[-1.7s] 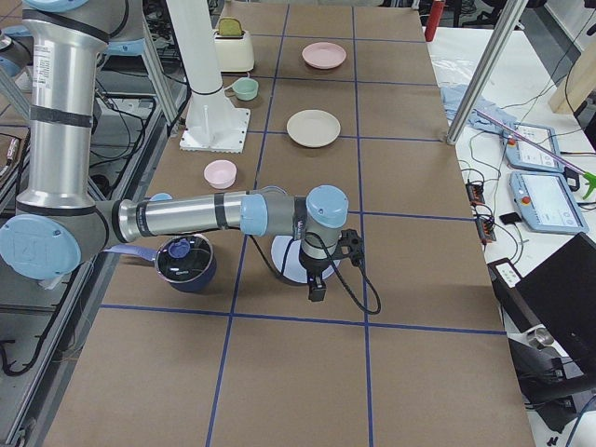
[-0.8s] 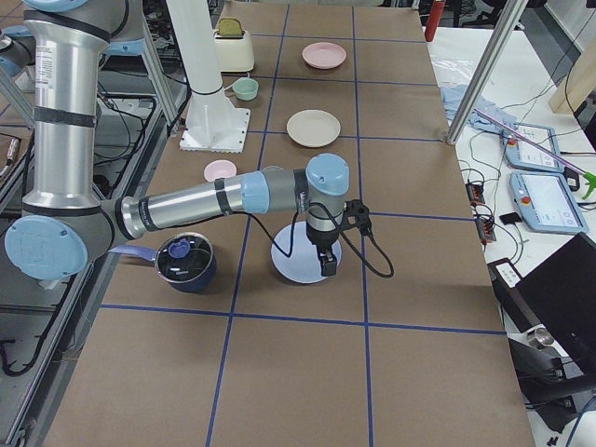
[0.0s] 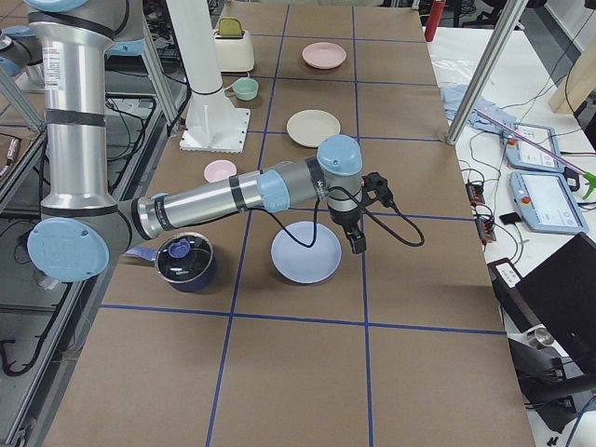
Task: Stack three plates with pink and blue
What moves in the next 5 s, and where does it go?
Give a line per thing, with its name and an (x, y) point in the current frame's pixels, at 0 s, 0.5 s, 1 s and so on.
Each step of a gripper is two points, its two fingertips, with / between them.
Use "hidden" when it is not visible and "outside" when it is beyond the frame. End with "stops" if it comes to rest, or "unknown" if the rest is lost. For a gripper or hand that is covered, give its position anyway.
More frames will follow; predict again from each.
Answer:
pink plate: (324, 55) (324, 55) (324, 55) (324, 55) (323, 56) (323, 63) (325, 75) (327, 87) (316, 110) (314, 117) (314, 121)
robot's left gripper: outside (345, 9)/(339, 16) (337, 34)/(333, 40) (332, 43)/(329, 49) (329, 50)/(329, 51) (329, 48)/(329, 48) (341, 43)/(341, 43) (331, 77)/(331, 77) (321, 100)/(321, 100) (316, 105)/(316, 106) (329, 86)/(326, 91)

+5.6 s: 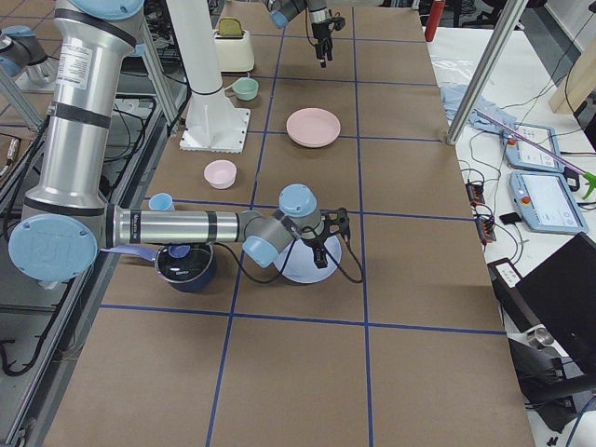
blue plate: (306, 252) (306, 252) (311, 244) (318, 231) (325, 215) (323, 177) (320, 138) (315, 122) stops
robot's left gripper: (330, 64)/(324, 70) (330, 63)/(324, 69) (330, 63)/(324, 69) (330, 62)/(324, 69) (332, 59)/(327, 65) (344, 33)/(336, 41) (353, 7)/(343, 17) (352, 5)/(343, 15) (351, 4)/(341, 14) (349, 4)/(340, 14) (346, 6)/(337, 15)
robot's right gripper: (322, 239)/(325, 263) (310, 268)/(312, 289) (307, 275)/(308, 288) (312, 271)/(312, 272) (334, 238)/(334, 239) (349, 185)/(349, 186) (326, 146)/(326, 146) (307, 138)/(307, 139) (306, 138)/(306, 139) (309, 138)/(309, 139) (314, 131)/(313, 142)

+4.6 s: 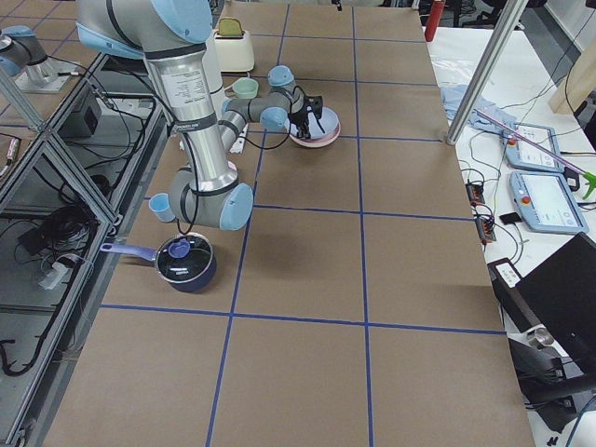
robot's left gripper: (349, 4)/(340, 14) (345, 6)/(336, 15) outside/(333, 6) outside/(322, 1) stops
robot's right gripper: (309, 138)/(309, 139) (317, 128)/(316, 141) (348, 139)/(352, 156) (360, 188)/(373, 210) (322, 258)/(331, 286) (305, 272)/(311, 303) (303, 273)/(308, 305) stops

